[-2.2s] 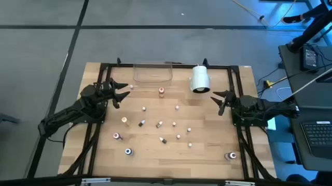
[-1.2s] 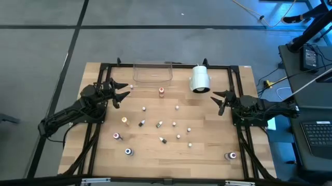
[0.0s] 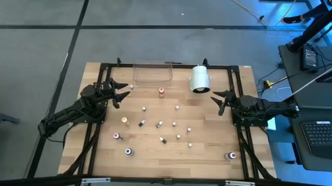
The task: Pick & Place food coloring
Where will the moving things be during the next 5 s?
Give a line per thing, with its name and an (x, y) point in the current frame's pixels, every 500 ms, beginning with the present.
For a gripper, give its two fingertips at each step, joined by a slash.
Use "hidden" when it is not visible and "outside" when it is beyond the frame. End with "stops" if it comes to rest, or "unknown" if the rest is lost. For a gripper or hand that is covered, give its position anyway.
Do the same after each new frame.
robot's left gripper: (129, 85)/(130, 92) (129, 85)/(130, 92) (129, 85)/(130, 92) (129, 85)/(130, 92) (129, 85)/(130, 92) (126, 81)/(129, 87) (130, 81)/(132, 88) (160, 83)/(161, 91) (166, 85)/(167, 92) (162, 85)/(164, 93) (161, 84)/(163, 92)

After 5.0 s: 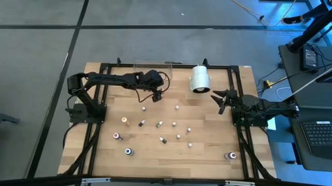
red food coloring bottle: (161, 92) (161, 92) (161, 92) (161, 92) (161, 91) (149, 75) (144, 67) stops
robot's left gripper: (161, 84)/(163, 92) (162, 87)/(164, 94) (161, 87)/(164, 94) (162, 86)/(164, 93) (161, 87)/(162, 90) (153, 70)/(155, 73) (141, 61)/(144, 63) stops

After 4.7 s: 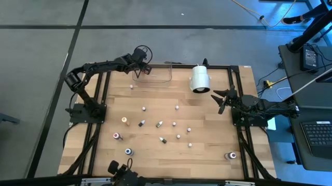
robot's left gripper: (141, 63)/(144, 65) (140, 62)/(145, 65) (143, 58)/(147, 61) (131, 82)/(134, 87) (130, 87)/(133, 91) (128, 87)/(132, 90) (129, 84)/(133, 87) (128, 84)/(132, 87) (129, 84)/(133, 87) stops

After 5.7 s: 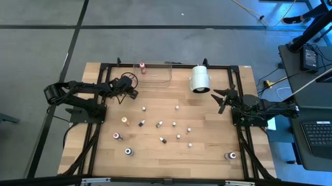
small purple dropper bottle: hidden hidden hidden (138, 68) (149, 69) hidden hidden hidden hidden hidden hidden
robot's left gripper: (131, 86)/(133, 88) (133, 87)/(134, 89) (132, 76)/(133, 77) (141, 69)/(142, 70) (152, 71)/(154, 72) (154, 71)/(155, 72) (154, 77)/(155, 78) (154, 77)/(156, 79) (154, 74)/(157, 76) (160, 75)/(161, 78) (151, 83)/(153, 86)
robot's right gripper: (211, 95)/(213, 90) (211, 95)/(213, 90) (211, 95)/(213, 90) (211, 94)/(214, 89) (211, 94)/(214, 89) (211, 94)/(214, 89) (211, 94)/(214, 89) (211, 94)/(214, 89) (211, 94)/(214, 89) (211, 94)/(213, 90) (210, 102)/(210, 96)

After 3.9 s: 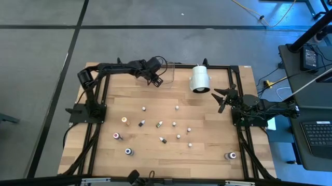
small dark dropper bottle: (177, 108) (177, 108) (177, 108) (177, 108) (177, 108) (177, 108) (174, 100) (169, 87) (164, 73) hidden hidden
robot's left gripper: (154, 76)/(156, 78) (160, 72)/(162, 74) (153, 84)/(154, 87) stops
robot's right gripper: (211, 94)/(214, 89) (211, 94)/(214, 89) (211, 102)/(211, 97) (195, 103)/(195, 97) (178, 110)/(178, 105) (177, 108)/(177, 104) (177, 110)/(177, 106) (176, 108)/(176, 106) (163, 74)/(163, 72) (161, 77)/(161, 75) (161, 78)/(162, 76)

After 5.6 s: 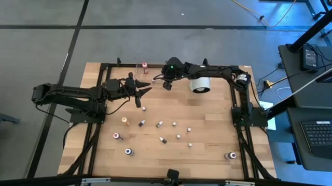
robot's left gripper: (151, 84)/(152, 87) (151, 84)/(152, 88) (151, 84)/(152, 88) (151, 84)/(152, 87) (151, 86)/(152, 89) (149, 95)/(149, 99) (150, 96)/(150, 102) (151, 97)/(151, 103) (152, 103)/(152, 109) (148, 106)/(148, 112) (145, 106)/(145, 112)
robot's right gripper: (161, 78)/(162, 76) (161, 79)/(163, 76) (165, 98)/(164, 94) (180, 123)/(178, 119) (180, 128)/(178, 124) stops

